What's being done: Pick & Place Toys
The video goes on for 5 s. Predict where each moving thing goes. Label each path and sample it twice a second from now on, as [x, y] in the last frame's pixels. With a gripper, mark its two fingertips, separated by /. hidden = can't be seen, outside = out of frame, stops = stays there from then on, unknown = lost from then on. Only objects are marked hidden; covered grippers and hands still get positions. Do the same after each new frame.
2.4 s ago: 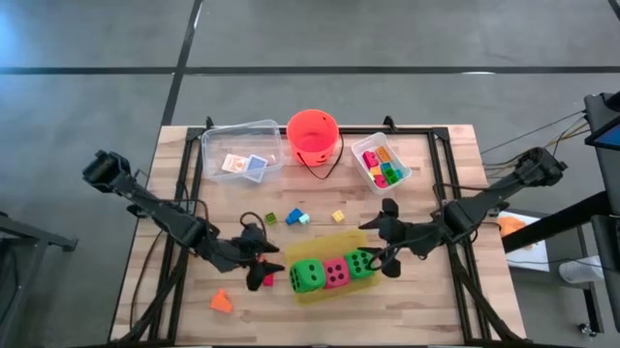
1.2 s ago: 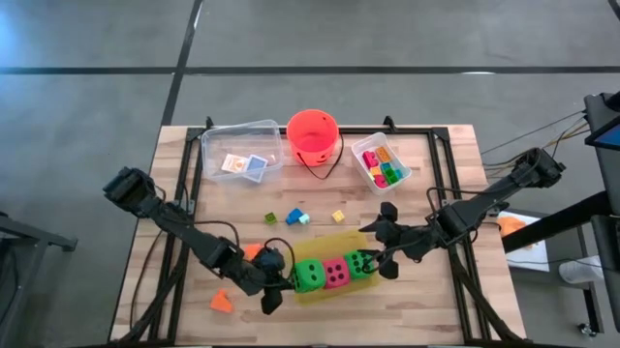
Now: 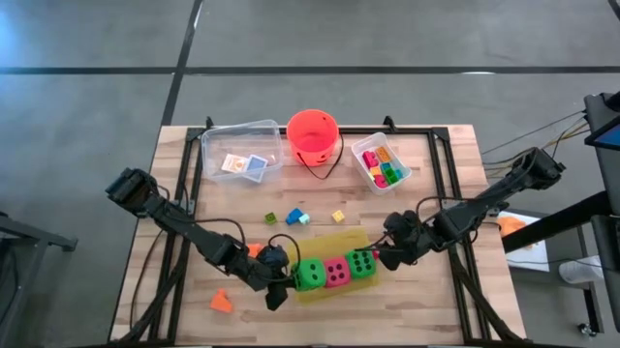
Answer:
robot's left gripper: [293, 285]/[293, 285] [295, 284]/[295, 284] [295, 283]/[295, 283] [294, 282]/[294, 282] [293, 285]/[293, 285] [288, 282]/[290, 286] [283, 273]/[287, 280] [294, 267]/[294, 268] [301, 281]/[301, 281] [305, 292]/[305, 292] [304, 279]/[304, 279]
robot's right gripper: [376, 246]/[383, 235] [373, 255]/[380, 243] [371, 253]/[371, 253] [370, 256]/[371, 256] stops

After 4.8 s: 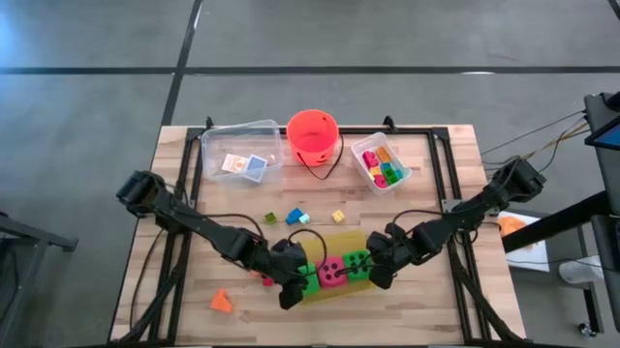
robot's left gripper: [307, 281]/[307, 281] [303, 277]/[303, 277] [301, 275]/[301, 275] [301, 275]/[301, 275] [298, 268]/[298, 268] [258, 252]/[262, 256] [254, 248]/[255, 266] [250, 253]/[248, 271] [254, 255]/[250, 273] [255, 256]/[250, 272] [260, 256]/[252, 271]
robot's right gripper: [371, 259]/[372, 259] [372, 261]/[372, 260] [372, 261]/[372, 260] [371, 261]/[372, 260] [371, 261]/[372, 260] [371, 261]/[371, 260] [370, 267]/[370, 266] [369, 266]/[370, 266] [378, 259]/[378, 258] [377, 242]/[377, 241] [375, 239]/[375, 238]

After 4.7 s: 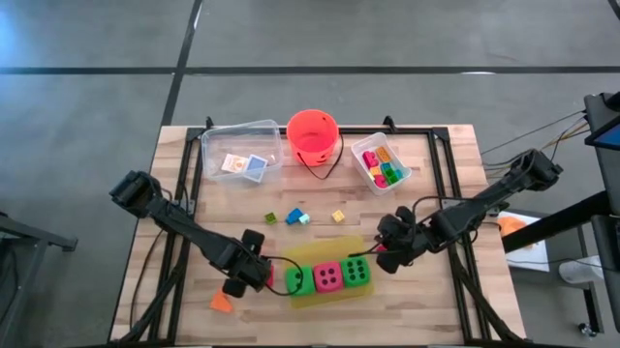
large orange building block: hidden hidden hidden [255, 258] [255, 257] [265, 255] [280, 253] [295, 249] [296, 248] [298, 256] [300, 256]
robot's left gripper: [255, 257]/[249, 273] [262, 257]/[252, 271] [263, 258]/[252, 270] [261, 259]/[255, 265] [261, 260]/[256, 267] [262, 254]/[261, 264] [282, 252]/[282, 262] [301, 239]/[302, 249] [302, 237]/[304, 247] [306, 249]/[305, 261] [311, 251]/[309, 263]
robot's right gripper: [375, 240]/[376, 239] [375, 239]/[375, 238] [374, 239]/[375, 238] [374, 239]/[374, 239] [373, 239]/[374, 239] [362, 242]/[362, 241] [345, 240]/[347, 233] [314, 259]/[317, 235] [299, 259]/[306, 231] [294, 267]/[297, 238] [294, 260]/[296, 242]

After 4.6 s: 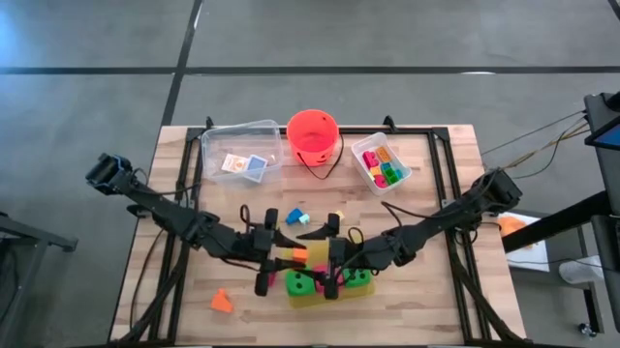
large orange building block: [298, 257] [300, 256] [301, 256] [303, 253] [315, 229] [346, 179] [369, 153] [373, 160] [378, 166] stops
robot's left gripper: [306, 249]/[305, 261] [311, 251]/[310, 263] [312, 243]/[310, 269] [308, 233]/[310, 262] [292, 213]/[298, 240] [272, 213]/[284, 233] stops
robot's right gripper: [294, 268]/[297, 238] [294, 259]/[296, 244] [294, 260]/[295, 247] [295, 260]/[297, 248] [301, 245]/[304, 234] [347, 188]/[354, 181] [366, 156]/[374, 153] [376, 169]/[384, 165] [375, 174]/[382, 170] stops

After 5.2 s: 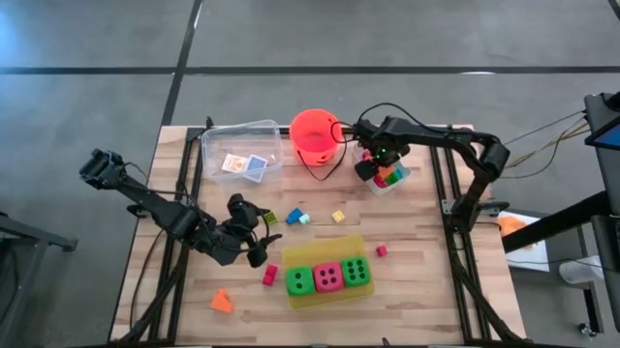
robot's right gripper: [373, 173]/[383, 166] [374, 168]/[384, 162] [388, 175]/[399, 169] [401, 220]/[411, 213] [386, 245]/[395, 238] [379, 252]/[388, 244] [379, 253]/[384, 247] [382, 252]/[385, 249] [385, 232]/[388, 228] [388, 180]/[392, 177] [395, 166]/[399, 164]

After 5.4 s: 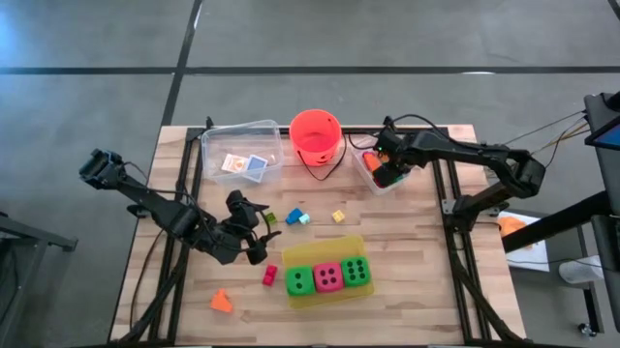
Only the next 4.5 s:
robot's left gripper: [270, 207]/[280, 230] [270, 207]/[280, 231] [270, 208]/[280, 231] [270, 208]/[280, 231] [270, 208]/[280, 231] [269, 205]/[280, 228] [272, 222]/[280, 243] [256, 249]/[267, 262] [249, 265]/[264, 276] [255, 266]/[272, 277]
robot's right gripper: [392, 171]/[396, 169] [396, 175]/[400, 173] [396, 176]/[400, 173] [393, 178]/[403, 171] [394, 175]/[405, 167] [382, 187]/[392, 179] [360, 204]/[369, 192] [359, 210]/[368, 198] [360, 215]/[368, 203] [359, 222]/[367, 209]

